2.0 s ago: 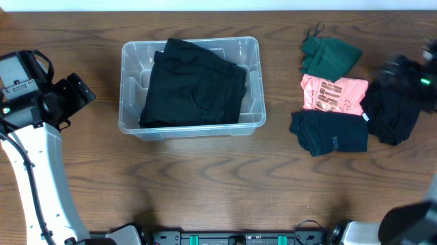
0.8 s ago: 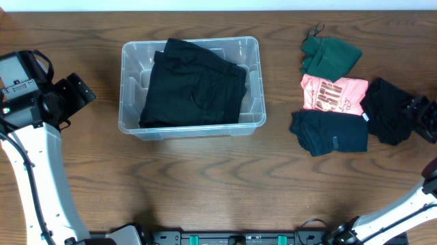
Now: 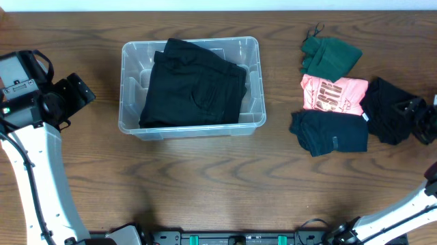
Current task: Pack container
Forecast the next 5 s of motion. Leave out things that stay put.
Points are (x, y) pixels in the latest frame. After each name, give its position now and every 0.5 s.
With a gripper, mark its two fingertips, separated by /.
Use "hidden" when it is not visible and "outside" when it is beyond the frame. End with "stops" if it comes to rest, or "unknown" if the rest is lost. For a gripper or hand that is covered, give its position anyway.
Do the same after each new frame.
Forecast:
small black folded garment: (391, 111) (387, 108) (387, 101) (401, 74) (289, 47) (206, 51) (215, 82) (220, 84) (225, 85) stops
robot's right gripper: (394, 107)/(406, 126) (400, 110)/(408, 129) (388, 114)/(389, 120) (410, 87)/(410, 87) (311, 32)/(312, 33) (194, 66)/(194, 66) (226, 86)/(226, 87) (235, 81)/(246, 81) (281, 58)/(305, 61) (371, 58)/(390, 74) (346, 61)/(355, 77)

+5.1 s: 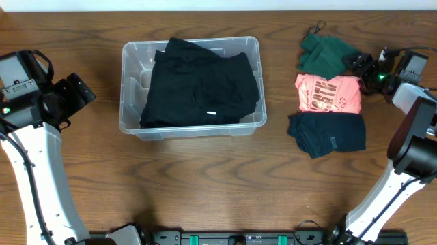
green folded garment: (327, 55) (323, 52) (332, 54) (346, 36) (307, 39) (232, 66) (157, 93) (159, 93) (161, 94) stops
pink printed shirt: (328, 94) (318, 95) stops
robot's right gripper: (343, 59)/(350, 75) (330, 60)/(333, 69) (336, 63)/(337, 67) (364, 31)/(364, 32) (292, 15)/(292, 15) (172, 73)/(173, 73) (168, 91)/(169, 90) (181, 97)/(192, 96) (293, 54)/(307, 61) (364, 81)/(381, 92) (345, 98)/(360, 106)

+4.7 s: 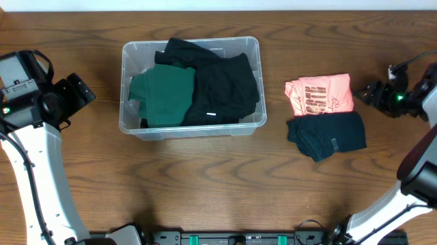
pink printed shirt: (320, 95) (315, 94) (310, 93) (299, 49) (220, 49) (188, 80) (194, 95) (199, 100) (204, 104) stops
robot's right gripper: (353, 93)/(369, 102) (334, 96)/(347, 102) (332, 97)/(333, 98) (342, 24)/(343, 24) (212, 38)/(212, 37) (205, 90)/(205, 90) (223, 111)/(229, 110) (233, 82)/(247, 79) (192, 97)/(205, 92) (206, 106)/(222, 100) (335, 67)/(368, 76)

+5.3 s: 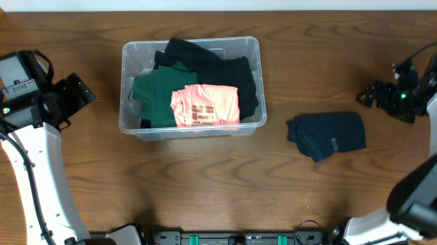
small black folded garment: (227, 88) (227, 88) (227, 88) (227, 88) (227, 89) (229, 91) (229, 93) (229, 94) stops
navy folded garment: (327, 135) (324, 135) (320, 118) (293, 71) (253, 47) (220, 56) (198, 63) (198, 63) (198, 64) (199, 66) (197, 67)
robot's right gripper: (357, 99)/(385, 110) (341, 120)/(360, 131) (337, 128)/(338, 129) (337, 52)/(337, 52) (218, 33)/(220, 33) (214, 66)/(215, 66) (217, 67)/(230, 67) (196, 35)/(209, 32) (189, 67)/(192, 67) (181, 68)/(193, 66) (178, 44)/(198, 40)

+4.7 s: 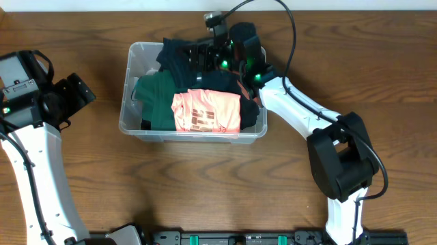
small black folded garment: (230, 96) (230, 97) (230, 102) (230, 104) (233, 107) (236, 109) stops
green folded garment: (165, 99) (164, 100) (163, 104) (163, 107) (165, 108) stops
pink printed shirt: (206, 112) (206, 112) (205, 117) (204, 119) (207, 121) stops
navy folded garment: (199, 67) (196, 68) (196, 72) (195, 75) (199, 76) (203, 76) stops
clear plastic bin: (195, 92) (194, 92) (194, 96) (194, 98) (197, 99) stops
robot's right gripper: (177, 46)/(195, 40) (177, 59)/(193, 56) (177, 69)/(193, 61) (151, 76)/(167, 61) (162, 83)/(176, 72) (223, 43)/(252, 26) (297, 45)/(336, 37) (353, 44)/(404, 39) (348, 91)/(397, 86) (328, 134)/(369, 130) (320, 146)/(358, 142)

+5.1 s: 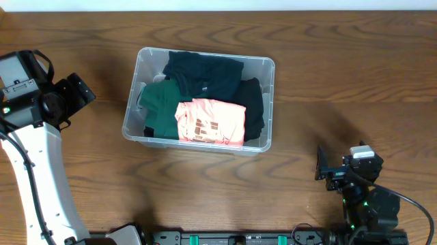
robot's left gripper: (50, 112)/(83, 90) (50, 112)/(83, 90) (50, 112)/(83, 90) (50, 112)/(83, 90) (68, 114)/(102, 95) (81, 110)/(122, 99) (94, 129)/(135, 124) (112, 143)/(152, 145) (120, 150)/(158, 152) (131, 153)/(164, 155) (130, 152)/(164, 154)

